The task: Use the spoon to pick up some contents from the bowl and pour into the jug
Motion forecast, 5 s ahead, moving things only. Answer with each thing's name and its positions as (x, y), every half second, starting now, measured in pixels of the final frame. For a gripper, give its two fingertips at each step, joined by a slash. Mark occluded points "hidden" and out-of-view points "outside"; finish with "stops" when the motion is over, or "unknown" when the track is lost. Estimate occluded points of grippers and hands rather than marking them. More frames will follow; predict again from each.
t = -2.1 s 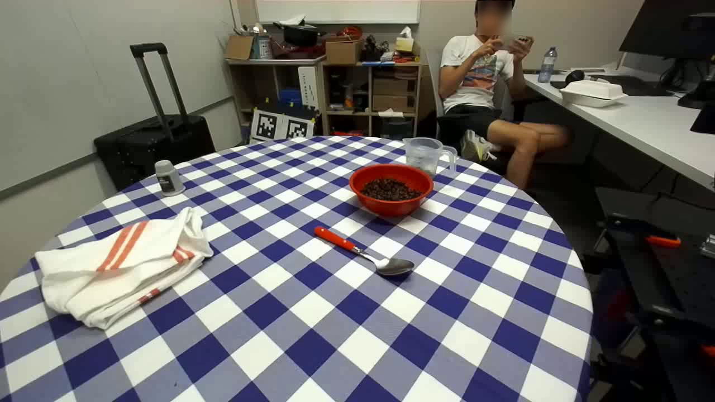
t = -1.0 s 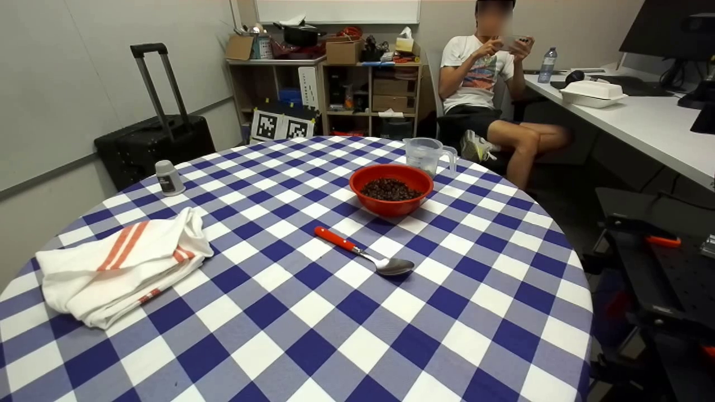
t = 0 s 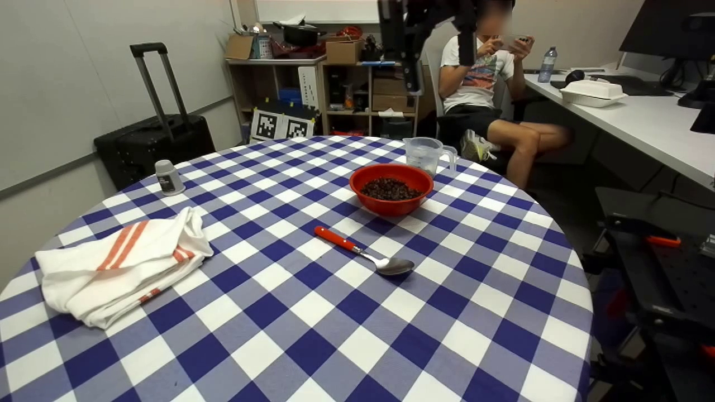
red-handled metal spoon: (365, 252) (365, 252) (365, 252) (365, 252) (365, 252) (365, 252) (365, 252) (372, 251) (368, 247) (348, 207) (339, 130)
gripper: (465, 66)/(419, 93) (396, 119)/(346, 147) (370, 155)/(325, 181) (362, 167)/(324, 184) (360, 198)/(325, 222) (347, 207)/(314, 236) (352, 213)/(323, 237) (341, 223)/(331, 230) (339, 226)/(331, 231) (307, 182)/(298, 186) (312, 91)/(303, 93)

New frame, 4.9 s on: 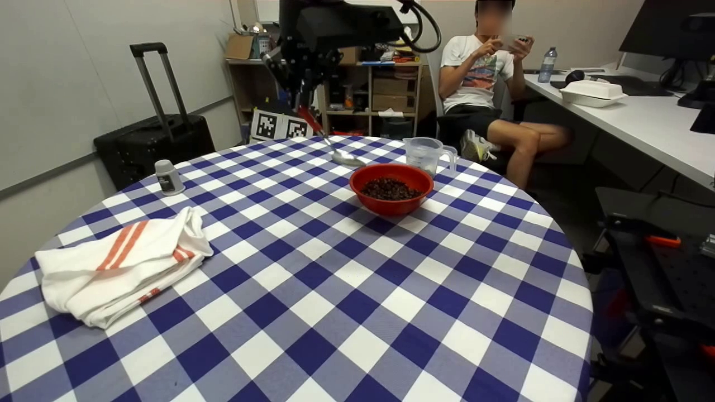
red-handled metal spoon: (330, 141) (366, 113) (398, 141) (404, 170) (400, 167) (395, 165) (390, 169) (384, 174) (387, 179) (393, 180) (394, 181)
gripper: (302, 107)/(293, 109) (342, 64)/(334, 67) (380, 104)/(372, 109) (383, 129)/(375, 133) (379, 125)/(371, 129) (373, 116)/(365, 119) (366, 118)/(358, 122) (359, 125)/(351, 129) (369, 138)/(361, 142) (381, 146)/(374, 149) (382, 146)/(374, 149)

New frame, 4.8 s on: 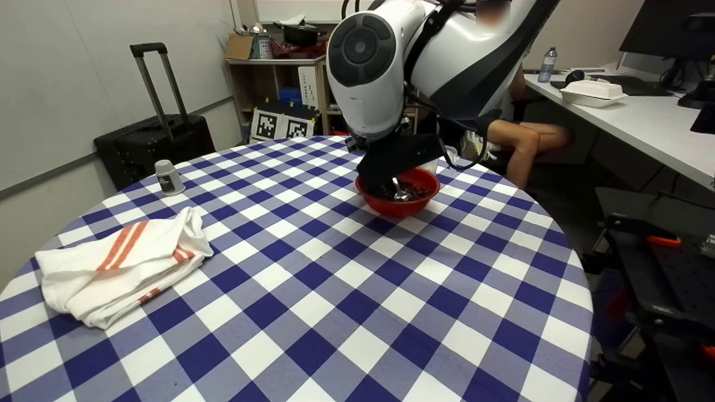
red-handled metal spoon: (394, 180) (392, 182) (398, 178) (404, 173) (402, 172) (395, 163) (394, 158) (393, 152) (392, 142) (396, 132) (402, 121)
gripper: (382, 145)/(374, 149) (382, 148)/(374, 151) (389, 147)/(381, 150) (402, 141)/(394, 143) (401, 143)/(393, 144) (393, 136)/(385, 138) (391, 134)/(384, 135) (394, 135)/(386, 137) (389, 123)/(381, 125) (387, 112)/(379, 114) (394, 100)/(387, 102)

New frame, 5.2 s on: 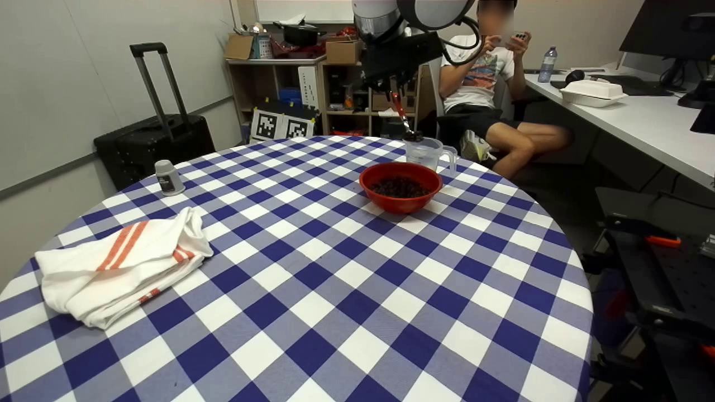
red-handled metal spoon: (404, 116) (414, 111) (424, 107) stops
gripper: (399, 97)/(392, 99) (409, 90)/(402, 92) (421, 86)/(414, 88) (423, 83)/(416, 85) (421, 81)/(414, 83) (415, 77)/(408, 79) (413, 75)/(406, 77) (416, 74)/(409, 77) (416, 72)/(409, 74) (416, 69)/(409, 71) (417, 65)/(410, 67)

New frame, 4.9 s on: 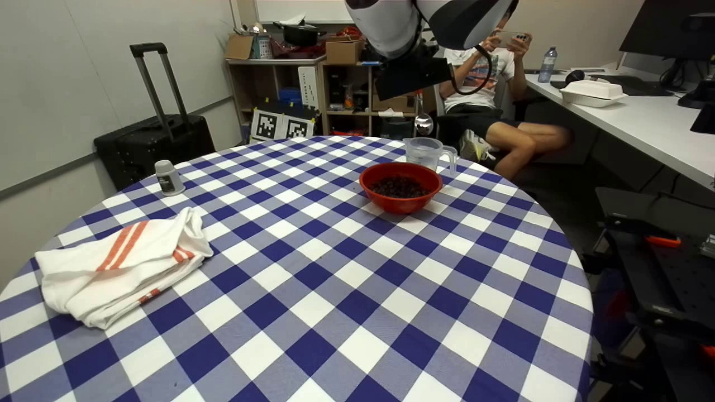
red-handled metal spoon: (421, 108) (426, 103) (430, 97) (433, 96) (428, 105) (419, 102) (386, 98) (360, 148) (379, 208) (396, 235) (393, 246)
gripper: (417, 66)/(410, 68) (424, 59)/(416, 61) (426, 53)/(419, 56) (427, 49)/(420, 52) (423, 56)/(416, 59) (415, 71)/(408, 74) (381, 75)/(373, 79) (331, 116)/(321, 119) (334, 184)/(326, 189) (349, 214)/(342, 221) (348, 222)/(342, 229)

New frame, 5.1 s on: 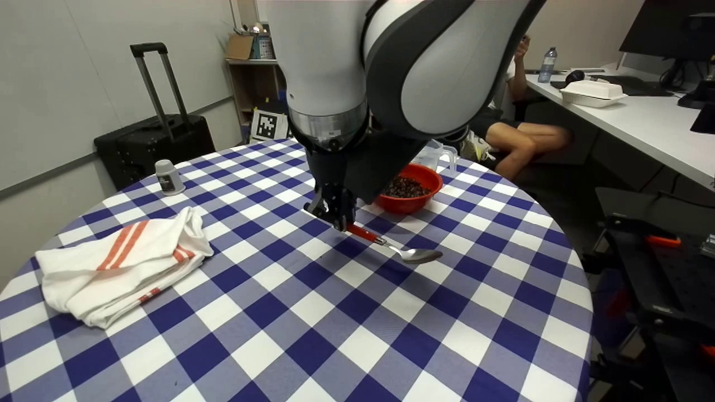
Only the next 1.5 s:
gripper: (347, 222)/(340, 229) (346, 225)/(339, 232) (361, 216)/(339, 237) (414, 170)/(384, 198)

